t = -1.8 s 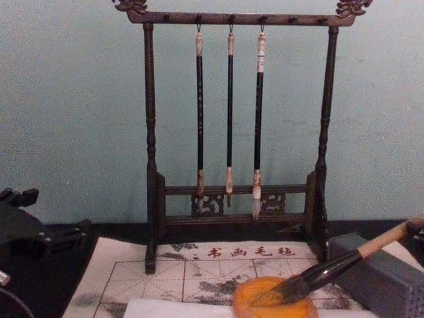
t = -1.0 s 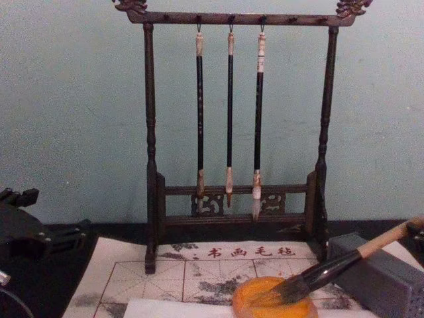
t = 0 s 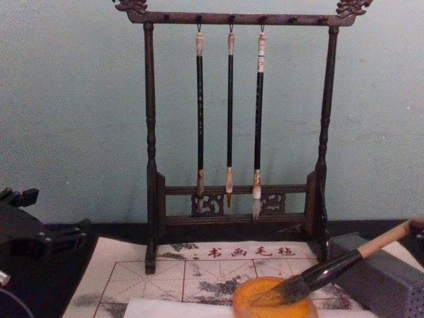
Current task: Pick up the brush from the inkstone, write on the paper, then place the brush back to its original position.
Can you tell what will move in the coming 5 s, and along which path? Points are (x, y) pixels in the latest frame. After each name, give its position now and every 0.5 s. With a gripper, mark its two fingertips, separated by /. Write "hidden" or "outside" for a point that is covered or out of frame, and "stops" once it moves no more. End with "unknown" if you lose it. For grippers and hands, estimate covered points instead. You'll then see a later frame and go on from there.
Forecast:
right gripper: (413, 226)/(421, 249) outside outside outside outside (423, 226)/(408, 197) (423, 224)/(399, 196) (423, 224)/(398, 196) (423, 222)/(399, 201) (410, 214)/(411, 216) (407, 213)/(414, 221)

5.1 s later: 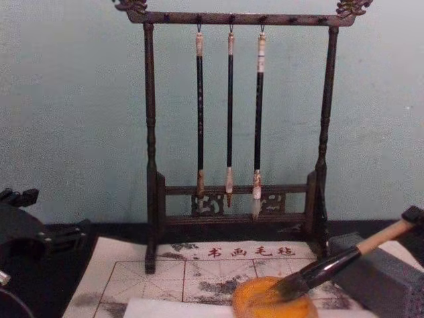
large calligraphy brush with wooden handle: (341, 258) (354, 236) (367, 214) (381, 207) (396, 224) (411, 241) (423, 255) (414, 257) (394, 249) (362, 247) (325, 252)
right gripper: (407, 213)/(414, 221) (414, 193)/(418, 201) (420, 173)/(422, 181) (423, 163)/(423, 171) (423, 168)/(423, 177) (423, 173)/(423, 182) (423, 178)/(423, 188) (423, 178)/(423, 188) (423, 173)/(423, 183) (418, 173)/(419, 183) (387, 180)/(391, 192)

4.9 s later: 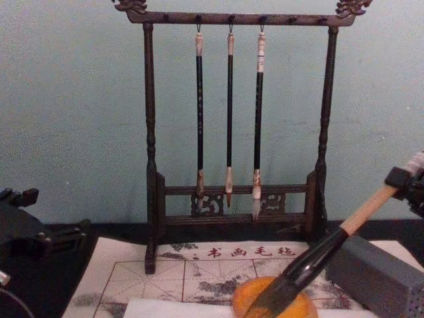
large calligraphy brush with wooden handle: (330, 248) (303, 271) (283, 289) (274, 301) (274, 310) (281, 313) (296, 307) (315, 296) (332, 272) (335, 258) (337, 248)
right gripper: (394, 176)/(398, 188) (359, 197)/(365, 206) (334, 211)/(340, 219) (323, 222)/(329, 229) (323, 230)/(329, 236) (330, 234)/(336, 240) (345, 230)/(351, 237) (365, 223)/(371, 231) (387, 201)/(392, 211) (394, 190)/(399, 201) (399, 186)/(405, 197)

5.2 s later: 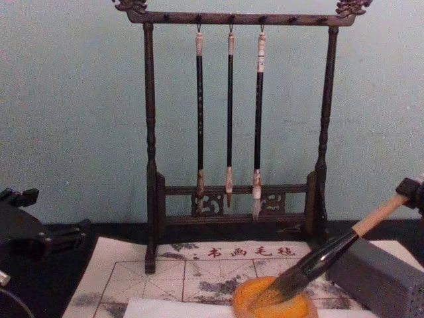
large calligraphy brush with wooden handle: (341, 244) (344, 245) (344, 248) (343, 252) (340, 256) (339, 258) stops
right gripper: (404, 187)/(410, 198) (408, 192)/(414, 202) (409, 197)/(414, 207) (407, 202)/(412, 212) (404, 207)/(410, 217) (402, 211)/(409, 219) (406, 210)/(405, 215) (415, 208)/(395, 205) (423, 213)/(391, 195) (423, 213)/(390, 193) (423, 212)/(398, 191)

